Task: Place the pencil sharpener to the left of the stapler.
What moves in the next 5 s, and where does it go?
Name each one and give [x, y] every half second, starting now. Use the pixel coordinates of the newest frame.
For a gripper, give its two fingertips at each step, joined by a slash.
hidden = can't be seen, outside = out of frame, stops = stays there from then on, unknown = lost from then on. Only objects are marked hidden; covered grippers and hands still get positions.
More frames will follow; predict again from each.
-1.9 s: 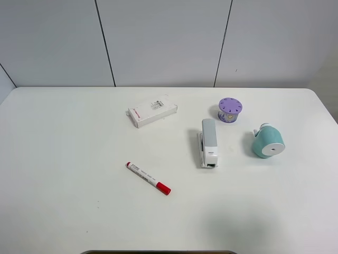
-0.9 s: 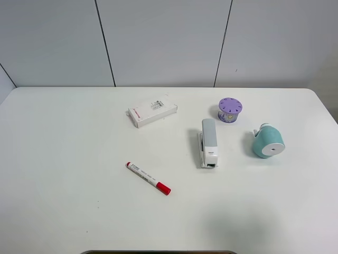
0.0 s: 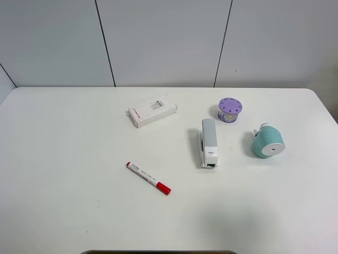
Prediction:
teal pencil sharpener: [268, 141] [268, 141] [268, 141] [268, 141] [268, 141] [268, 141] [268, 141] [269, 142] [269, 143] [269, 144] [273, 136]
black robot gripper: outside [330, 156]/[337, 160] [306, 132]/[337, 136] [284, 124]/[331, 127] [263, 133]/[305, 136] [257, 140]/[296, 143] [250, 147]/[287, 149] [250, 148]/[285, 150] [251, 148]/[284, 150] [253, 148]/[283, 149] [256, 140]/[287, 141]

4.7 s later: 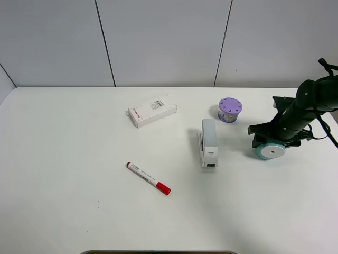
teal pencil sharpener: [269, 144] [275, 131] [280, 118] [252, 86] [213, 91] [181, 110] [169, 126] [169, 135] [168, 139] stops
black robot gripper: [253, 148]/[283, 149] [258, 135]/[290, 136] [262, 123]/[296, 124] [233, 91]/[269, 90] [195, 96]/[228, 94] [164, 115]/[195, 111] [154, 132]/[182, 127] [154, 142]/[181, 137] [155, 147]/[180, 142] stops

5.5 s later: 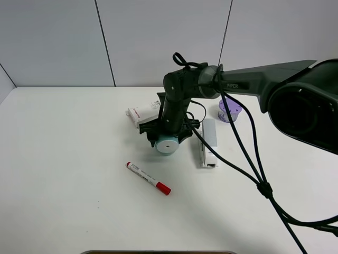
black robot gripper: [153, 147]/[180, 143] [149, 148]/[183, 144] [149, 135]/[186, 130] [161, 104]/[201, 100] [211, 100]/[256, 97] [270, 103]/[320, 101] outside outside outside outside outside

